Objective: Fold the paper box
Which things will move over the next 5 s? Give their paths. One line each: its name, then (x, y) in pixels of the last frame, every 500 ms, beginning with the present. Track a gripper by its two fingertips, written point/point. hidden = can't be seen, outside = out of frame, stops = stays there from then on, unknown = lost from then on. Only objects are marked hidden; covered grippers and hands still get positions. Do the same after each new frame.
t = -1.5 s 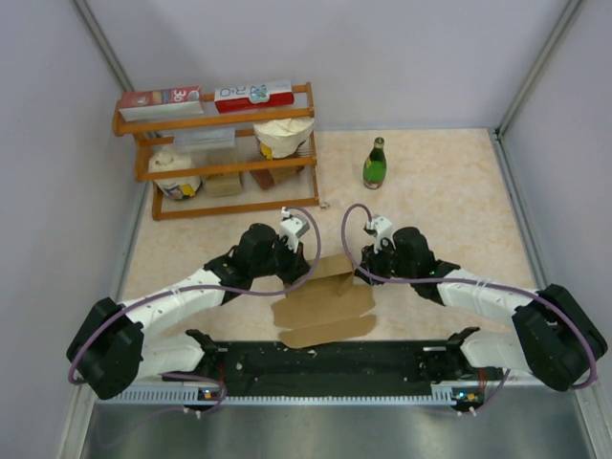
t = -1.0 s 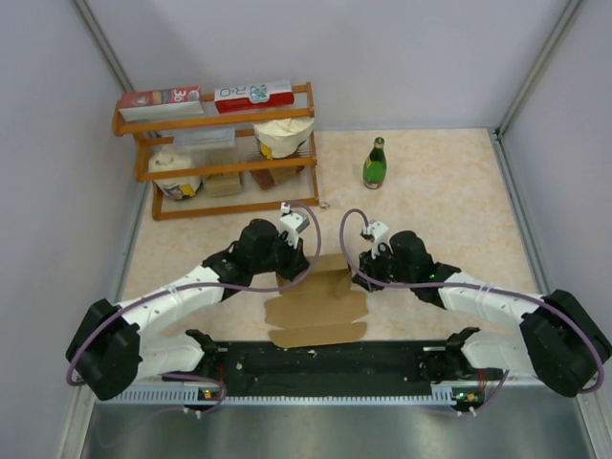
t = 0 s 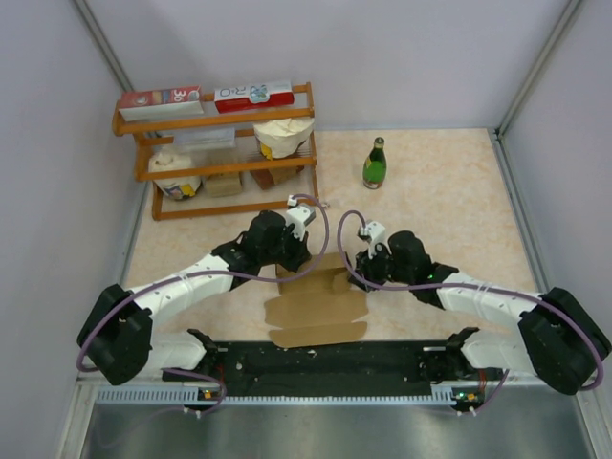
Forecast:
robot's left gripper: (310, 257)/(310, 257) (310, 256)/(310, 256) (312, 258)/(312, 258) (315, 264)/(315, 264) (314, 266)/(314, 266) (314, 268)/(314, 268) (314, 273)/(314, 273) (318, 275)/(318, 275) (319, 276)/(319, 276) (318, 275)/(318, 275) (315, 273)/(316, 275)
robot's right gripper: (348, 278)/(353, 273) (343, 274)/(348, 268) (339, 271)/(345, 266) (335, 268)/(340, 262) (331, 264)/(336, 258) (326, 261)/(331, 255) (325, 257)/(329, 253) (327, 252)/(328, 251) (327, 250)/(327, 250) (324, 253)/(330, 246) (329, 263)/(339, 251)

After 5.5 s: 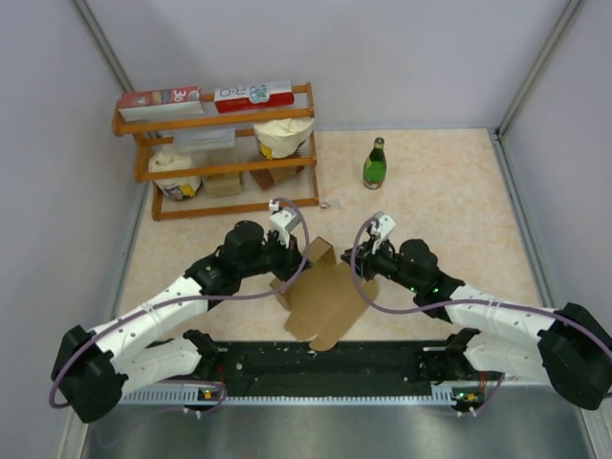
robot's left gripper: (311, 264)/(311, 264) (297, 272)/(297, 272) (298, 275)/(298, 275) (297, 276)/(297, 276) (289, 261)/(290, 261) (268, 289)/(268, 289) (275, 308)/(275, 308) (278, 298)/(278, 298) (284, 292)/(284, 292) (275, 266)/(275, 266) (293, 246)/(293, 246)
robot's right gripper: (341, 254)/(344, 251) (319, 245)/(319, 245) (316, 256)/(316, 256) (318, 254)/(318, 254) (330, 242)/(338, 235) (324, 208)/(332, 203) (298, 242)/(302, 237) (312, 246)/(316, 242) (337, 241)/(345, 234) (372, 242)/(375, 241) (367, 278)/(367, 278)

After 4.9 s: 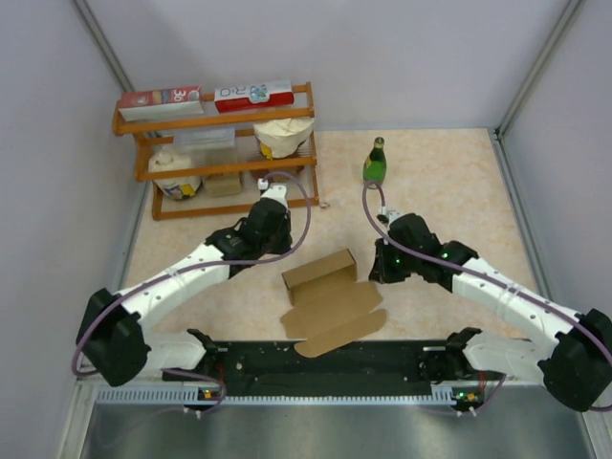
brown cardboard box: (330, 300) (331, 299) (337, 292) (342, 286) stops
robot's left gripper: (290, 240)/(290, 240) (297, 258)/(297, 258) (297, 280)/(297, 280) (307, 287)/(307, 287) (289, 276)/(289, 276) (321, 246)/(343, 253) (319, 263)/(352, 275) (309, 269)/(342, 278) (304, 278)/(333, 287) (298, 284)/(323, 290) (295, 287)/(319, 292)
robot's right gripper: (371, 277)/(371, 277) (353, 280)/(353, 280) (340, 260)/(340, 260) (326, 241)/(326, 241) (360, 247)/(362, 246) (384, 256)/(394, 256) (394, 256)/(408, 257) (397, 255)/(411, 257) (398, 256)/(412, 258) stops

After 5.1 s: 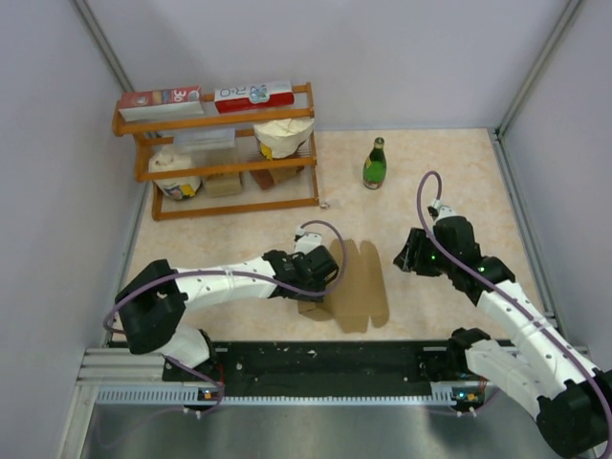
brown cardboard box: (342, 284) (339, 279) (340, 275) (345, 273) (346, 273) (346, 272) (349, 268) (354, 263) (363, 263) (376, 265) (388, 268)
robot's left gripper: (292, 290)/(316, 293) (286, 293)/(309, 295) (293, 286)/(315, 287) (303, 280)/(323, 281) (304, 278)/(324, 280) (305, 279)/(323, 280) (303, 278)/(326, 280) (294, 276)/(322, 280) (309, 249)/(337, 254) (310, 250)/(338, 254) (314, 209)/(344, 209)
robot's right gripper: (396, 260)/(410, 262) (394, 258)/(408, 260) (388, 257)/(407, 258) (383, 252)/(403, 255) (378, 261)/(397, 267) (379, 267)/(390, 270) (381, 265)/(383, 265) (387, 260)/(388, 260) (399, 250)/(399, 250) (406, 252)/(406, 252) (419, 257)/(419, 257)

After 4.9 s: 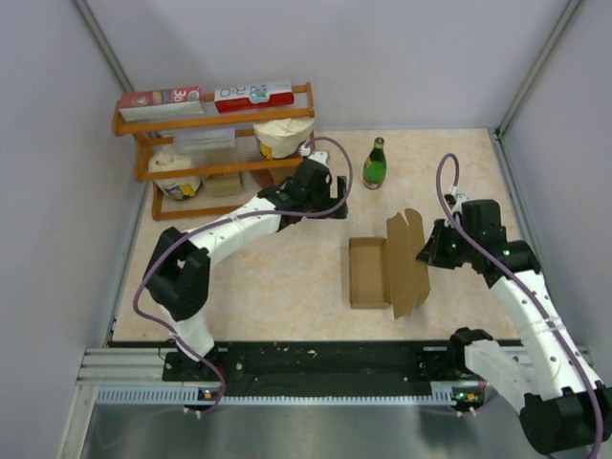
robot's left gripper: (314, 209)/(345, 210) (312, 212)/(340, 208) (313, 206)/(337, 200) (312, 203)/(336, 196) (312, 206)/(333, 199) (311, 214)/(328, 208) (314, 212)/(325, 209) (320, 211)/(321, 210) (317, 218)/(317, 218) (300, 256)/(300, 256) (312, 244)/(312, 244)

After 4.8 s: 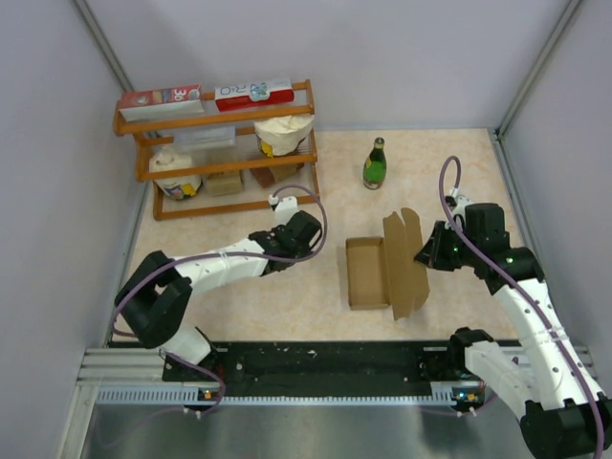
brown cardboard box: (386, 269) (385, 268) (384, 268) (384, 272) (382, 276) (379, 266) (372, 261) (367, 263) stops
small clear packet with trinket: hidden hidden (369, 272) (375, 291) (376, 298) (380, 287) (377, 280) (373, 289) (370, 296) stops
robot's left gripper: (302, 248)/(302, 248) (331, 249)/(331, 249) (363, 276)/(365, 277) (356, 268)/(362, 271) (300, 251)/(310, 253) (290, 250)/(302, 250) (292, 234)/(308, 242) (302, 233)/(316, 253) (314, 225)/(325, 247) (325, 227)/(331, 240) (328, 239)/(329, 240)
robot's right gripper: (416, 257)/(416, 257) (415, 257)/(416, 257) (413, 257)/(413, 257) (413, 258)/(413, 258) (412, 256)/(412, 256) (398, 246)/(398, 246) (386, 234)/(386, 234) (374, 232)/(374, 232) (373, 236)/(373, 236) stops

